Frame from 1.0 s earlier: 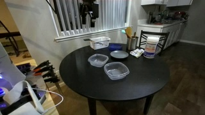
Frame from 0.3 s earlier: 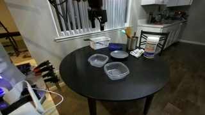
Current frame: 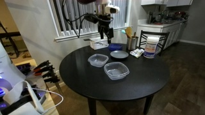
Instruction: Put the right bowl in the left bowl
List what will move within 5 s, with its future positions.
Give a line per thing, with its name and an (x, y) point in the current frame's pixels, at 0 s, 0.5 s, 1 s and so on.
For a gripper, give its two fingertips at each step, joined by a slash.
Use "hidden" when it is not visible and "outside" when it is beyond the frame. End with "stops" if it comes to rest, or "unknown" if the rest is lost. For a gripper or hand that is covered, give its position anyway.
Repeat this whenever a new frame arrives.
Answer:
clear plastic bowl: (117, 71) (117, 71) (117, 71) (117, 71) (117, 70) (119, 70) (118, 66) (111, 59) (102, 54) (98, 51) (98, 54)
gripper: (109, 43)/(102, 39) (118, 57)/(112, 52) (122, 65)/(116, 60) (121, 64)/(115, 60) (119, 68)/(115, 64) (119, 68)/(117, 66) (116, 63)/(116, 63) (105, 58)/(105, 58) (96, 53)/(95, 53) (94, 51)/(94, 51) (95, 50)/(94, 50)

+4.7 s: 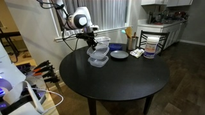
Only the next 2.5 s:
clear plastic bowl: (98, 51) (98, 56) (99, 60) stops

